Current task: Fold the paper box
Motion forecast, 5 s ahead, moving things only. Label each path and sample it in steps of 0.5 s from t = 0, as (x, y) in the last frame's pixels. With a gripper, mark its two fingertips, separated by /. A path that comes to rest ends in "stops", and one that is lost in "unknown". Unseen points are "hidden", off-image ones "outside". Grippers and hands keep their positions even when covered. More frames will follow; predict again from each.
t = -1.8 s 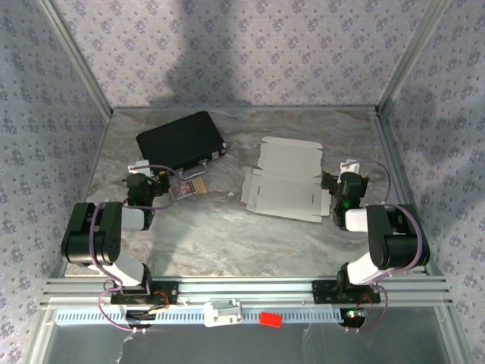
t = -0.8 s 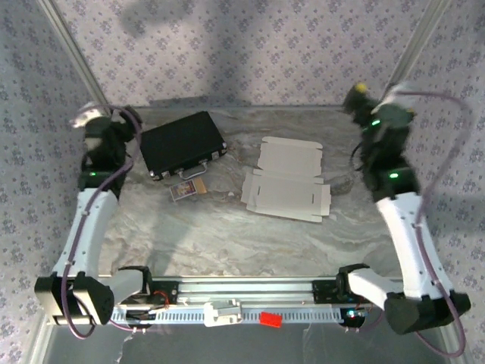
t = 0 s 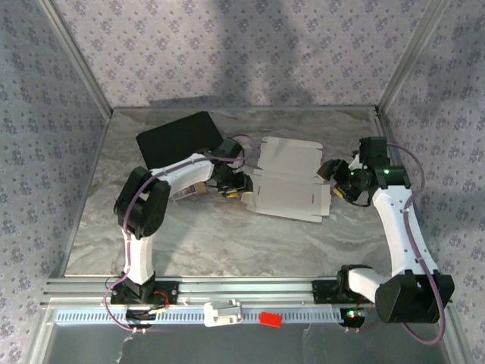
flat cardboard box: (287, 180) (287, 180) (287, 180) (287, 180) (286, 167) (289, 158) (289, 154) (292, 144) (309, 111) (282, 123) (266, 133)
robot's left gripper: (237, 194)/(249, 192) (233, 200)/(245, 196) (238, 200)/(248, 194) (239, 194)/(249, 189) (251, 188)/(252, 188) (259, 170)/(259, 169) (261, 169)/(261, 168) (259, 171)/(263, 166) (246, 124)/(257, 119) (229, 114)/(242, 132) (233, 118)/(240, 141)
robot's right gripper: (321, 175)/(334, 189) (315, 180)/(328, 193) (310, 182)/(323, 195) (310, 182)/(323, 195) (309, 182)/(321, 194) (315, 185)/(318, 202) (306, 180)/(307, 192) (308, 172)/(308, 173) (320, 115)/(320, 115) (304, 131)/(304, 130) (299, 139)/(299, 138)

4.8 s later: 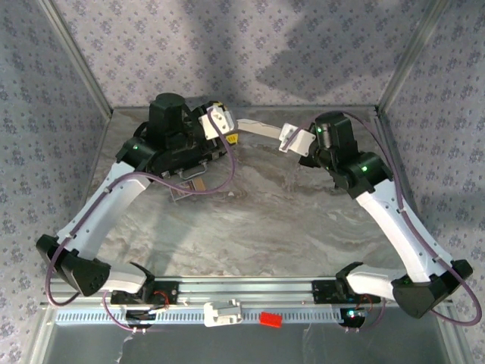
flat cardboard box: (265, 130) (266, 138) (265, 145) (263, 155) (266, 175) (264, 181) (264, 180) (264, 181) (267, 181) stops
robot's left gripper: (226, 112)/(236, 134) (246, 123)/(251, 145) (254, 139)/(255, 141) (248, 138)/(248, 139) (240, 159)/(241, 160) (239, 160)/(240, 161) (239, 160)/(239, 161) (236, 156)/(241, 162) (226, 143)/(236, 140) (239, 145)/(249, 138) (246, 151)/(255, 145)
robot's right gripper: (303, 137)/(303, 136) (296, 141)/(296, 140) (295, 143)/(296, 142) (312, 117)/(339, 108) (288, 120)/(293, 137) (275, 132)/(278, 148) (268, 134)/(270, 142) (270, 139)/(270, 139) (278, 143)/(278, 143) stops

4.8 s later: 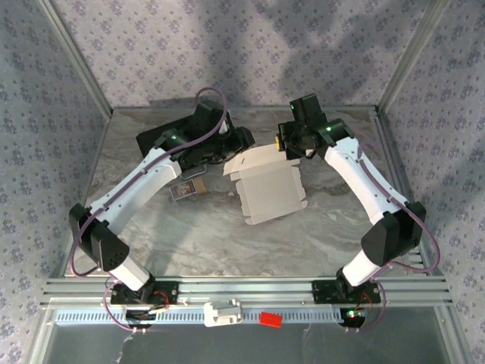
flat cardboard box: (268, 180) (268, 180) (269, 176) (272, 169) (274, 163) (273, 162) (271, 162) (273, 168) (279, 189) (284, 194) (294, 196)
robot's left gripper: (242, 149)/(252, 142) (248, 152)/(258, 146) (250, 149)/(258, 143) (205, 160)/(206, 157) (231, 157)/(232, 155) (236, 154)/(237, 150) (243, 157)/(245, 151) (243, 161)/(250, 157) (211, 200)/(222, 196) (196, 198)/(204, 194) (224, 191)/(232, 191)
robot's right gripper: (278, 143)/(278, 143) (278, 143)/(278, 144) (281, 144)/(281, 145) (300, 140)/(299, 140) (303, 137)/(303, 137) (301, 136)/(301, 137) (301, 137)/(301, 138) (298, 138)/(298, 139) (288, 155)/(288, 155) (275, 162)/(275, 163) (276, 164)/(276, 164)

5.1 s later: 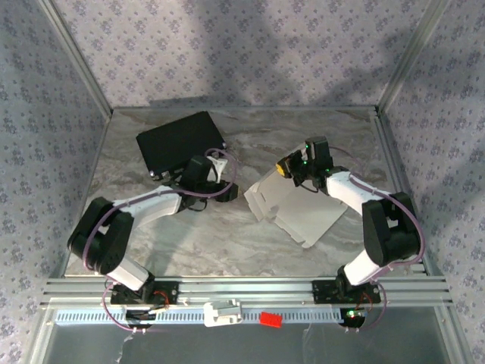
flat cardboard box: (296, 196) (290, 188) (272, 178) (273, 179) (274, 179) (275, 179) (276, 177) (275, 174) (268, 169) (258, 167) (257, 167)
robot's left gripper: (230, 190)/(238, 191) (231, 188)/(240, 191) (205, 178)/(215, 179) (221, 192)/(229, 196) (229, 191)/(237, 196) (236, 191)/(244, 196) (240, 188)/(247, 193) (242, 184)/(250, 189) (230, 182)/(240, 187) (221, 173)/(230, 178) (225, 174)/(235, 179)
robot's right gripper: (277, 166)/(277, 166) (276, 158)/(276, 159) (264, 152)/(264, 152) (264, 156)/(264, 156) (263, 156)/(263, 156) (262, 154)/(262, 154) (262, 152)/(262, 152) (264, 149)/(264, 149) (254, 147)/(254, 148) (248, 140)/(248, 140) (250, 143)/(250, 144)

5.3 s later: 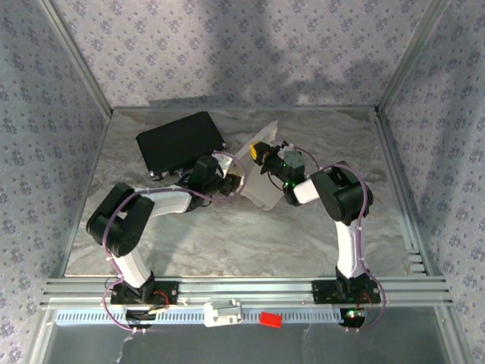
robot's left gripper: (228, 172)/(238, 177) (225, 170)/(236, 174) (225, 169)/(235, 171) (226, 168)/(234, 170) (221, 166)/(231, 169) (218, 164)/(230, 169) (223, 162)/(232, 167) (224, 162)/(232, 165) (225, 160)/(231, 161) stops

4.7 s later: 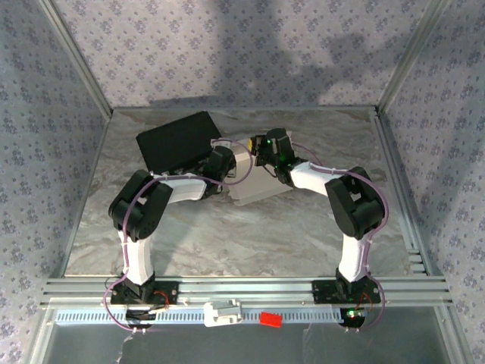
flat cardboard box: (258, 168) (261, 175) (264, 170) (259, 190) (258, 199) stops
robot's left gripper: (225, 159)/(229, 159) (229, 164)/(231, 165) (228, 166)/(229, 166) (221, 189)/(221, 189) stops
robot's right gripper: (250, 142)/(250, 142) (265, 135)/(267, 152) (282, 133)/(290, 149) (288, 150)/(300, 161) (272, 156)/(286, 164) (268, 167)/(282, 174) (266, 164)/(277, 172) (283, 201)/(296, 209) (278, 200)/(287, 207) (277, 192)/(283, 196) (271, 192)/(275, 194)

